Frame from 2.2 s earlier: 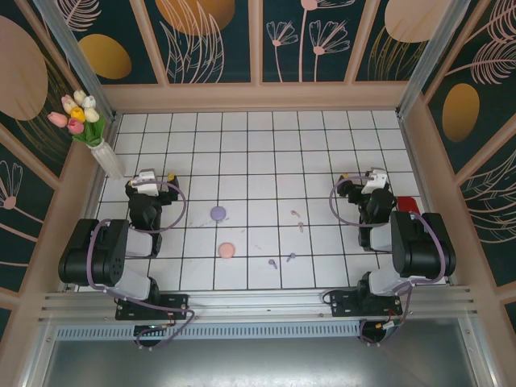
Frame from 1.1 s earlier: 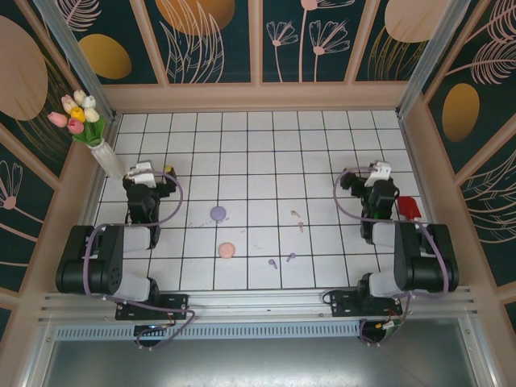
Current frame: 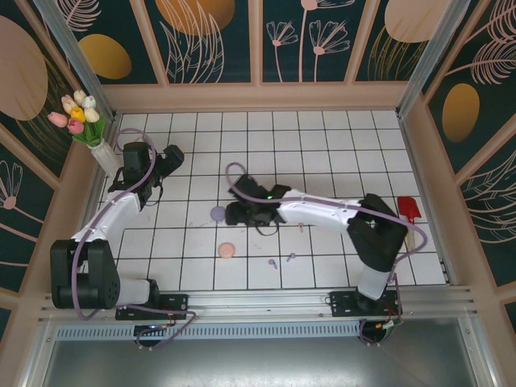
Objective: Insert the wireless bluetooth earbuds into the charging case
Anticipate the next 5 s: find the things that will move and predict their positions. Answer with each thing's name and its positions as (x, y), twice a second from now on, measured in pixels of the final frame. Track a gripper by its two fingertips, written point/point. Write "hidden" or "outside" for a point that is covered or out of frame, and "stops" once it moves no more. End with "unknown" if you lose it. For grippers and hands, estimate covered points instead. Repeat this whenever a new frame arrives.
pink round charging case: (227, 250) (227, 250) hidden hidden (264, 235) hidden hidden (265, 222) stops
robot's left gripper: (156, 169)/(177, 153) (155, 163)/(176, 147) (156, 165)/(177, 149) (158, 165)/(178, 149) (162, 159)/(181, 142) (163, 159)/(181, 142) (164, 159)/(182, 141) (166, 159)/(183, 142) (167, 158)/(185, 141) stops
robot's right gripper: (233, 218)/(254, 218) (214, 253)/(236, 244) (223, 254)/(244, 245) (252, 233)/(273, 226) (252, 227)/(274, 224) (252, 242)/(274, 236) (268, 238)/(289, 231) (281, 220)/(303, 217) (255, 206)/(277, 210) (257, 212)/(278, 217) (256, 220)/(277, 224)

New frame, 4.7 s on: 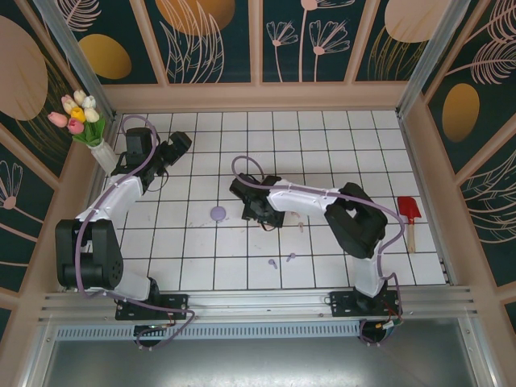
pink round charging case: (265, 222) (265, 222) (265, 222) (265, 221) (268, 209) (275, 188) (279, 179) (276, 172) (274, 167) stops
robot's left gripper: (170, 158)/(187, 141) (173, 157)/(190, 141) (178, 153)/(196, 138) (178, 154)/(197, 139) (181, 155)/(199, 141) (199, 164)/(216, 151) (221, 171)/(237, 163) (247, 179)/(262, 176) (257, 175)/(268, 173) (262, 170)/(272, 168) (266, 168)/(274, 167)
robot's right gripper: (254, 215)/(275, 220) (257, 221)/(277, 224) (257, 221)/(275, 223) (259, 221)/(273, 222) (262, 209)/(275, 212) (274, 183)/(285, 188) (276, 175)/(287, 182) (273, 165)/(281, 174) (270, 160)/(277, 169) stops

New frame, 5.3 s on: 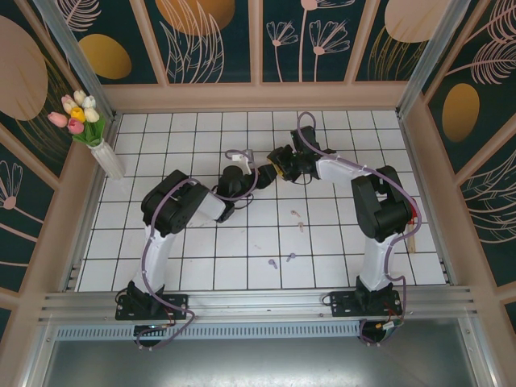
robot's left gripper: (269, 168)/(276, 166) (272, 167)/(277, 166) (273, 167)/(276, 166) (273, 167)/(276, 166) (280, 172)/(283, 173) (277, 177)/(279, 178) (277, 179)/(280, 179) (277, 179)/(279, 180) (277, 176)/(280, 177) stops
robot's right gripper: (270, 160)/(277, 170) (271, 161)/(277, 170) (271, 161)/(278, 171) (271, 159)/(280, 174) (305, 160)/(315, 175) (299, 170)/(311, 176) (286, 176)/(298, 181) (286, 177)/(297, 182) (288, 179)/(299, 185) (293, 176)/(300, 180) (290, 178)/(295, 180)

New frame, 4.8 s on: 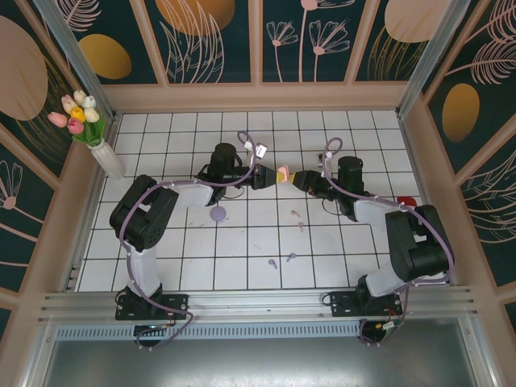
robot's left gripper: (280, 175)/(282, 176) (281, 175)/(282, 176) (282, 175)/(283, 176) (282, 176)/(283, 176) (281, 176)/(283, 176) (281, 174)/(285, 176) (274, 168)/(284, 173) (268, 169)/(277, 176) (270, 174)/(276, 179) (272, 175)/(276, 179) (273, 176)/(276, 179)
robot's right gripper: (291, 178)/(296, 180) (289, 176)/(294, 179) (288, 176)/(292, 177) (288, 176)/(289, 176) (289, 177)/(289, 177) (290, 175)/(290, 175) (294, 171)/(294, 171) (288, 171)/(288, 171) (282, 175)/(282, 175) stops

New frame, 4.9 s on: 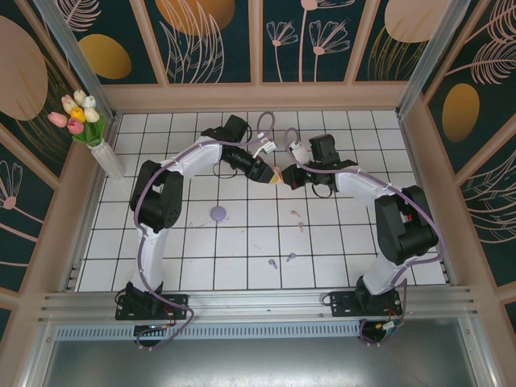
pink round charging case: (277, 175) (277, 175) (276, 176) (262, 167) (249, 158) (240, 152) (247, 156) (250, 155) stops
robot's left gripper: (273, 177)/(276, 180) (274, 178)/(276, 180) (274, 179)/(276, 180) (270, 177)/(272, 179) (246, 164)/(250, 167) (239, 158)/(243, 161) (248, 160)/(252, 164) (250, 157)/(254, 162) stops
robot's right gripper: (282, 176)/(282, 176) (282, 176)/(282, 176) (281, 176)/(285, 175) (295, 166)/(307, 165) (306, 180)/(319, 186) (305, 194)/(317, 201) (302, 208)/(315, 213) (300, 218)/(312, 221) (294, 222)/(305, 223) stops

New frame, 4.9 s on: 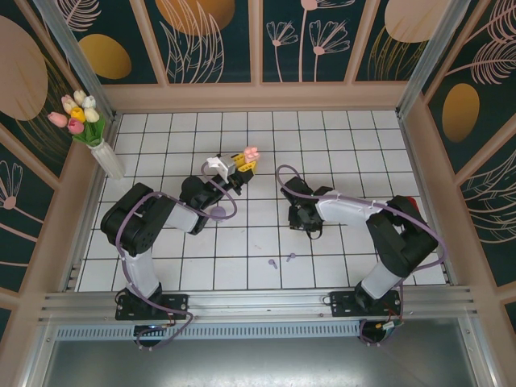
pink round charging case: (252, 154) (252, 154) (252, 154) (254, 156) (263, 156) (274, 151) (281, 145) (281, 145) (279, 155) (280, 161) (282, 163)
pink earbud: (301, 227) (301, 227) hidden hidden hidden hidden (291, 150) hidden hidden hidden hidden
robot's left gripper: (251, 157)/(255, 161) (251, 157)/(255, 161) (251, 157)/(255, 161) (253, 159)/(257, 164) (262, 159)/(265, 163) (276, 154)/(278, 159) (281, 148)/(284, 152) (281, 148)/(284, 153) (278, 159)/(280, 163) (279, 164)/(281, 169) (281, 167)/(284, 171)
robot's right gripper: (297, 224)/(306, 225) (299, 223)/(304, 224) (298, 219)/(303, 219) (299, 196)/(303, 197) (302, 145)/(306, 146) (296, 134)/(300, 136) (292, 139)/(296, 140) (291, 142)/(294, 143) (292, 151)/(295, 152) (291, 147)/(294, 148) (291, 146)/(294, 147)

